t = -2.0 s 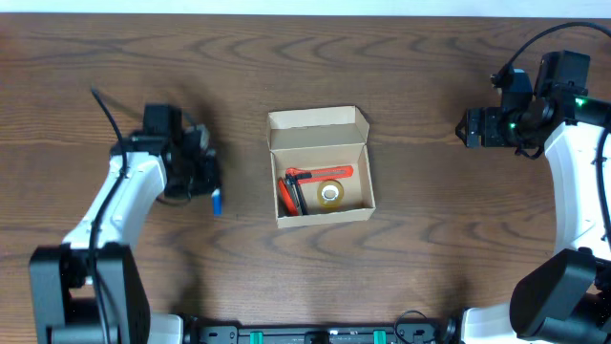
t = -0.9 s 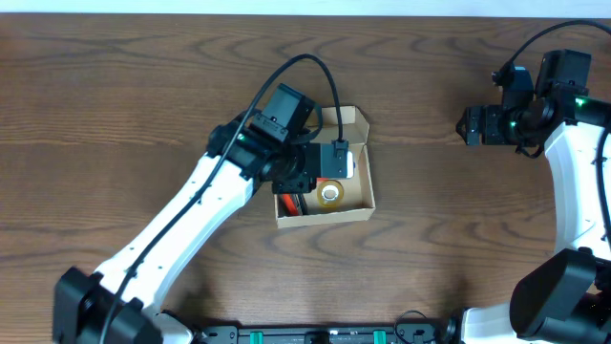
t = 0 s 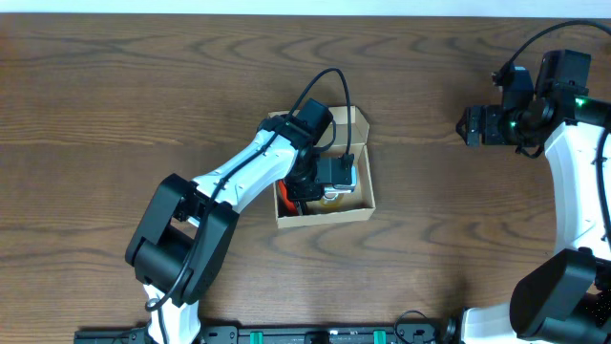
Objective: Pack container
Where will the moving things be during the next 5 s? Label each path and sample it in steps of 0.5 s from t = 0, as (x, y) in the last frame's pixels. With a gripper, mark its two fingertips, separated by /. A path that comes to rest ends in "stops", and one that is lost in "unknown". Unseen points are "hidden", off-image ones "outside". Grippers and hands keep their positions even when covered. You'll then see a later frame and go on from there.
white marker with blue cap: (321, 188) (324, 178) (329, 172) (329, 172) (329, 172) (329, 172) (329, 172) (330, 173) stops
cardboard box with hinged lid: (320, 166) (320, 166) (320, 162) (320, 162) (320, 162) (320, 162) (320, 162) (321, 158) (321, 156) (322, 151) (327, 146)
robot's left gripper: (319, 185)/(319, 197) (319, 153)/(323, 192) (264, 103)/(295, 141) (202, 109)/(213, 107) (236, 123)/(237, 123) (250, 138)/(251, 138) (255, 140)/(255, 140) (274, 133)/(275, 133) (282, 132)/(282, 132) (285, 129)/(285, 129) (283, 113)/(283, 112)
robot's right gripper: (463, 125)/(506, 126) (462, 125)/(506, 126) (463, 126)/(505, 127) (449, 129)/(449, 129) (401, 146)/(401, 146) (377, 142)/(377, 142) (373, 143)/(373, 143) (370, 142)/(370, 142) (360, 144)/(360, 144) (359, 144)/(359, 144) (361, 150)/(361, 150)

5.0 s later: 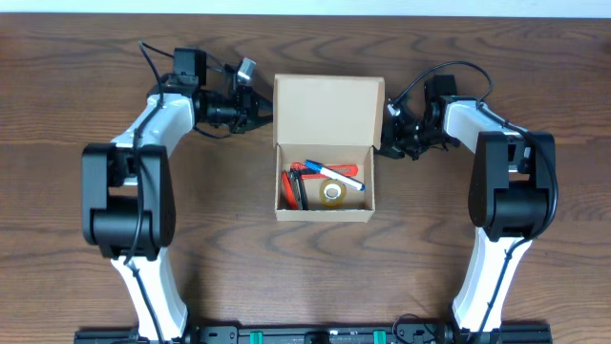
cardboard box with hinged lid: (327, 146) (326, 164) (325, 182) stops
robot's left gripper: (283, 113)/(283, 112) (278, 123)/(278, 122) (260, 139)/(261, 139) (216, 141)/(234, 143) (178, 146)/(214, 149) (173, 181)/(211, 182) (172, 180)/(211, 181) (172, 180)/(211, 181) (168, 177)/(214, 178) (153, 119)/(203, 120) (172, 151)/(218, 154)
robot's right gripper: (361, 150)/(361, 150) (362, 154)/(362, 154) (364, 153)/(364, 153) (394, 114)/(394, 114) (380, 95)/(380, 95) (347, 149)/(347, 149) (334, 190)/(334, 190) (336, 204)/(336, 204) (338, 186)/(342, 187) (433, 107)/(460, 111) (460, 165)/(489, 170)

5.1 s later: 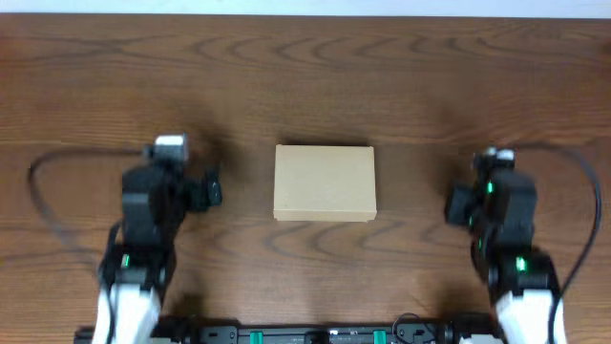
robot's left gripper: (168, 159)/(215, 161) (148, 189)/(200, 187) (155, 225)/(204, 223) (158, 252)/(206, 250) stops
robot's right gripper: (456, 181)/(486, 186) (448, 199)/(500, 206) (448, 200)/(499, 207) (448, 200)/(500, 207) (460, 172)/(515, 177) (444, 186)/(497, 187) (430, 195)/(482, 191) stops

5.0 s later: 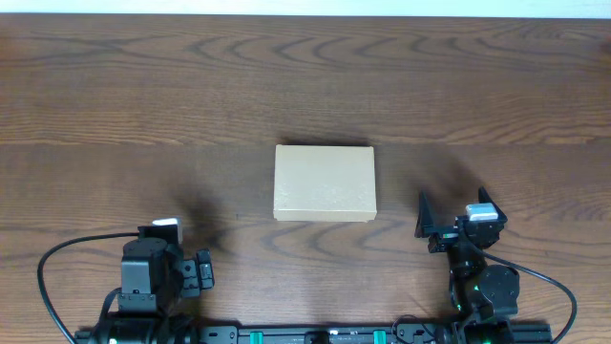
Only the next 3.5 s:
robot's left gripper: (158, 254)/(206, 251) (148, 222)/(199, 221) (151, 201)/(202, 203) stops

